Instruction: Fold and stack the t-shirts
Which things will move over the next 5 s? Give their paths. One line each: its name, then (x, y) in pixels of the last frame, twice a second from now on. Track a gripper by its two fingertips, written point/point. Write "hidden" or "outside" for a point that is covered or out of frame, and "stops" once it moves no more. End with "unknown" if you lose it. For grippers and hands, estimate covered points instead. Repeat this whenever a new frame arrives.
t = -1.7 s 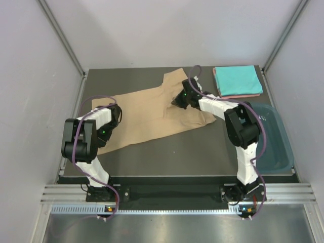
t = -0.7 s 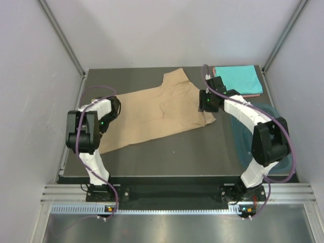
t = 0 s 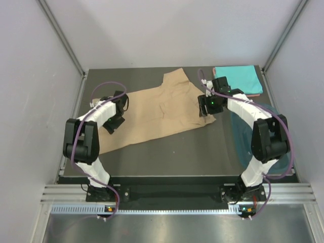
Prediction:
robot's left gripper: (110, 134)/(116, 127) (112, 139)/(118, 133) (110, 137)/(116, 131) (99, 133)/(104, 127) (98, 128)/(104, 124) (103, 125)/(110, 121) (130, 123)/(138, 119) (161, 120)/(167, 119) (166, 117)/(171, 116) (170, 116)/(170, 116) (169, 115)/(169, 115)
robot's right gripper: (200, 116)/(210, 113) (199, 119)/(208, 117) (203, 120)/(208, 118) (208, 132)/(208, 132) (211, 146)/(211, 146) (213, 142)/(213, 142) (204, 125)/(210, 125) (195, 112)/(199, 111) (196, 112)/(199, 111) (196, 110)/(196, 110) (196, 104)/(196, 104)

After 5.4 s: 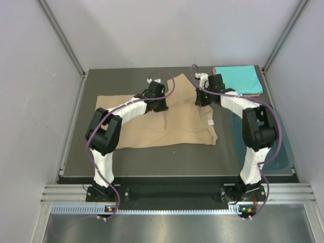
robot's left gripper: (166, 109)/(166, 109) (165, 108)/(165, 108) (164, 115)/(164, 115) (163, 117)/(163, 117) (154, 110)/(162, 108) (126, 134)/(133, 129) (113, 139)/(119, 133) (112, 138)/(117, 133) (110, 137)/(115, 132) stops
robot's right gripper: (196, 104)/(196, 104) (194, 101)/(194, 101) (188, 98)/(188, 98) (186, 100)/(187, 99) (206, 101)/(212, 103) (216, 131)/(222, 135) (213, 136)/(218, 140) (214, 136)/(217, 139) (215, 138)/(215, 138) (221, 143)/(221, 143) (222, 140)/(223, 141)

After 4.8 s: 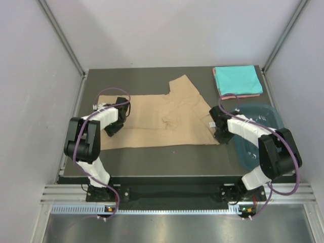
robot's left gripper: (108, 136)/(113, 131) (116, 136)/(123, 130) (114, 136)/(121, 131) (114, 135)/(122, 130) (138, 129)/(148, 125) (142, 140)/(152, 137) (141, 139)/(150, 136) (141, 139)/(152, 135) (136, 118)/(148, 114) (112, 104)/(122, 97) (104, 104)/(112, 97)
robot's right gripper: (222, 142)/(222, 142) (221, 135)/(223, 135) (216, 142)/(217, 143) (221, 140)/(223, 141) (210, 140)/(212, 141) (215, 144)/(217, 145) (220, 143)/(220, 143) (218, 143)/(221, 144) (197, 106)/(207, 107) (184, 82)/(192, 82) (188, 74)/(193, 76)

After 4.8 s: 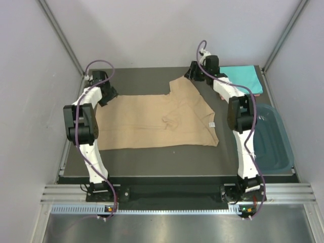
robot's left gripper: (107, 104)/(115, 97) (100, 101)/(108, 95) (92, 97)/(100, 92) (96, 99)/(103, 95) (100, 95)/(100, 95) (100, 98)/(100, 98) (99, 97)/(99, 97) (97, 97)/(102, 94) (97, 96)/(100, 95) stops
robot's right gripper: (185, 76)/(191, 77) (187, 76)/(192, 78) (184, 76)/(188, 78) (185, 78)/(186, 79) (185, 77)/(185, 77) (187, 75)/(187, 75) (190, 71)/(190, 71) stops

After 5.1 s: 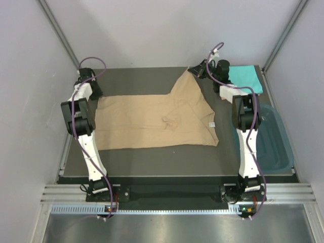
tan t-shirt: (158, 117) (158, 117) (158, 117) (158, 117) (158, 117) (158, 117) (158, 117) (156, 121) (154, 124) (154, 126) (154, 127)
robot's left gripper: (97, 99)/(100, 97) (97, 99)/(101, 98) (96, 98)/(100, 96) (96, 97)/(100, 95) (99, 98)/(100, 98) (100, 98)/(100, 98) (100, 99)/(100, 99) (98, 105)/(98, 105) (92, 107)/(92, 107) (92, 112)/(92, 112) (88, 120)/(92, 117)
robot's right gripper: (188, 70)/(188, 70) (188, 70)/(188, 70) (188, 70)/(188, 70) (188, 69)/(188, 69) (188, 70)/(188, 70) (190, 72)/(190, 72) (195, 72)/(195, 72) (200, 84)/(200, 84) (202, 97)/(202, 97) (203, 105)/(203, 105) (201, 118)/(203, 118)

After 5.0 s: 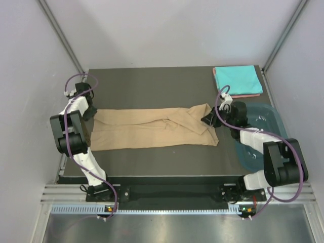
robot's left gripper: (87, 120)/(91, 117) (97, 116)/(101, 112) (98, 121)/(102, 117) (110, 118)/(115, 113) (127, 119)/(132, 117) (126, 120)/(131, 117) (130, 125)/(136, 121) (148, 125)/(153, 121) (162, 125)/(169, 120) (163, 124)/(170, 120) (163, 126)/(171, 123)
robot's right gripper: (201, 119)/(203, 119) (200, 115)/(203, 114) (198, 120)/(203, 119) (193, 120)/(198, 118) (195, 122)/(196, 121) (189, 120)/(189, 120) (183, 132)/(183, 132) (182, 136)/(182, 136) (178, 141)/(178, 141) (175, 143)/(175, 143) (178, 143)/(181, 141)

